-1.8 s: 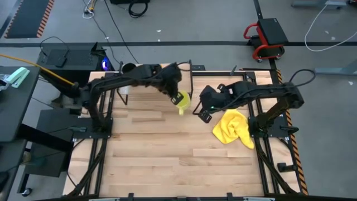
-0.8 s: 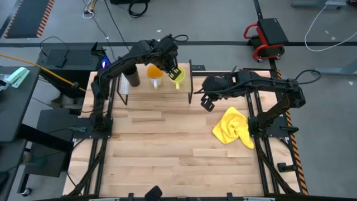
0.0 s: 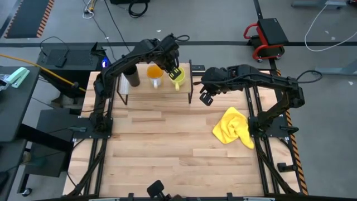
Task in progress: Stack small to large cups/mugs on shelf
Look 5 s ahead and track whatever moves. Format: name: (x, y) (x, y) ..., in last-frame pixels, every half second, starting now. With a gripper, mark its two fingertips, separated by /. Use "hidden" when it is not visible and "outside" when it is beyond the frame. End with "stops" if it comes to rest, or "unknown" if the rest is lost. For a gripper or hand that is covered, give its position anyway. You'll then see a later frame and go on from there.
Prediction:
robot's left gripper: (172, 69)/(173, 69) (173, 67)/(174, 69) (172, 66)/(174, 68) (169, 61)/(171, 63) (166, 68)/(167, 70) (165, 68)/(167, 70) (165, 68)/(166, 69) (165, 67)/(166, 68) (162, 71)/(163, 73) (161, 78)/(162, 79) (151, 76)/(152, 78)
robot's right gripper: (205, 89)/(205, 88) (205, 88)/(205, 88) (205, 88)/(205, 88) (202, 84)/(202, 84) (190, 87)/(190, 87) (184, 84)/(184, 84) (182, 85)/(182, 85) (182, 86)/(182, 86) (198, 81)/(198, 81) (220, 81)/(220, 80) (226, 84)/(226, 84)

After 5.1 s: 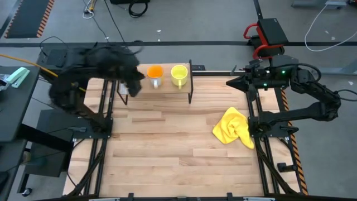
robot's left gripper: (146, 76)/(147, 77) (113, 74)/(114, 75) (103, 74)/(103, 74) (100, 80)/(101, 81) (97, 85)/(97, 85) (103, 87)/(103, 88) (117, 94)/(117, 94) (128, 111)/(128, 112) (131, 117)/(131, 118) (132, 118)/(131, 119) (139, 124)/(139, 125)
robot's right gripper: (226, 84)/(226, 84) (228, 85)/(228, 85) (242, 87)/(241, 87) (247, 90)/(247, 90) (270, 86)/(269, 85) (273, 82)/(273, 81) (256, 89)/(256, 89) (250, 97)/(250, 96) (240, 102)/(240, 102) (234, 104)/(234, 104) (222, 108)/(222, 107)

